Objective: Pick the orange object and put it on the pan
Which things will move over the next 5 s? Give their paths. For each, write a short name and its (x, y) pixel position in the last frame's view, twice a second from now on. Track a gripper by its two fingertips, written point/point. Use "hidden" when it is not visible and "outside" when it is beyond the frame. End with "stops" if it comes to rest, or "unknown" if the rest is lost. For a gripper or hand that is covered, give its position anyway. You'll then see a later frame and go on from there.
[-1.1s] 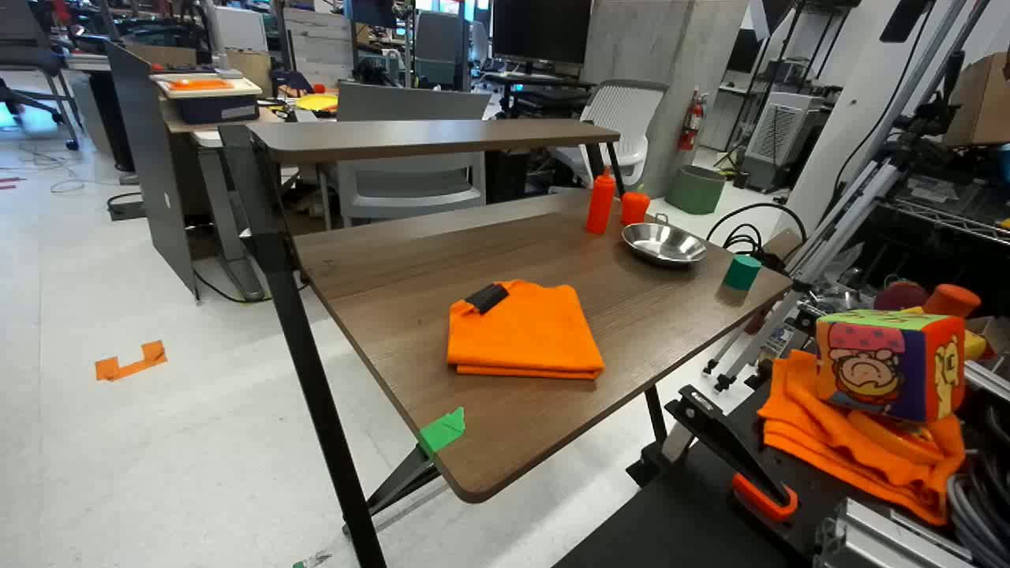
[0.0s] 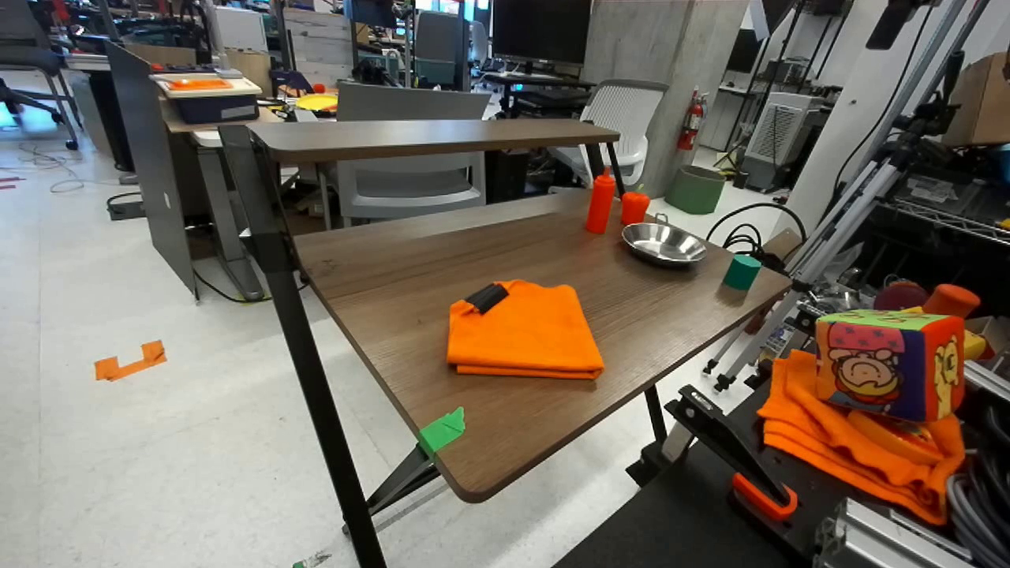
orange squeeze bottle: (601, 202) (601, 202) (601, 202) (601, 202) (601, 202) (602, 202) (604, 195) (607, 154) (635, 146) (651, 179) (668, 211)
gripper: (878, 48)/(829, 20) (764, 73)/(712, 55) (688, 104)/(637, 91) (656, 133)/(607, 123) (636, 165)/(588, 158) (627, 185)/(587, 182) (619, 192)/(599, 192) (618, 136)/(598, 135) (654, 137)/(633, 136) (676, 176)/(655, 176) (684, 202)/(663, 202)

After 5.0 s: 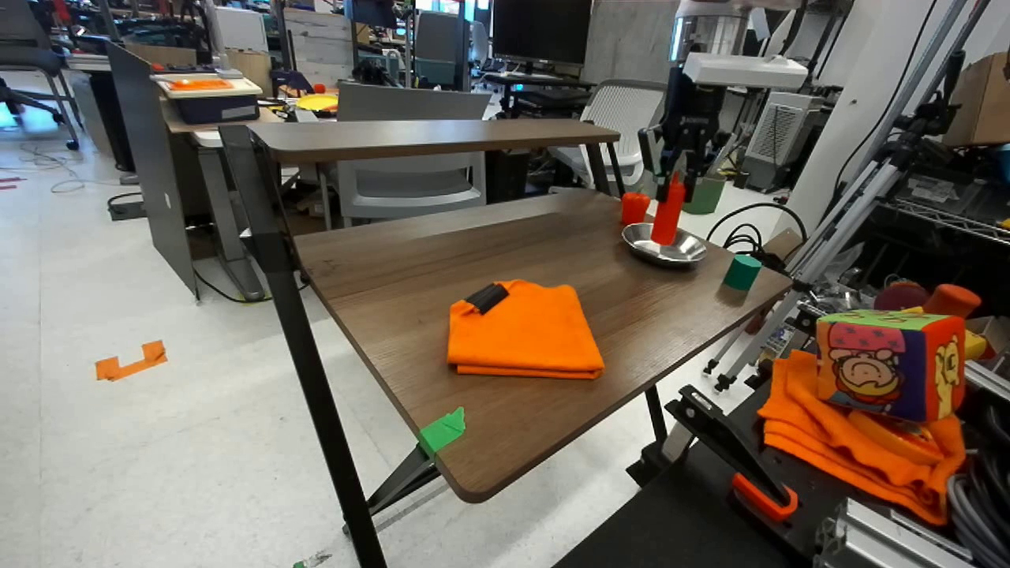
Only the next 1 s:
gripper: (684, 202)/(663, 202) (685, 218)/(663, 218) (708, 199)/(660, 199)

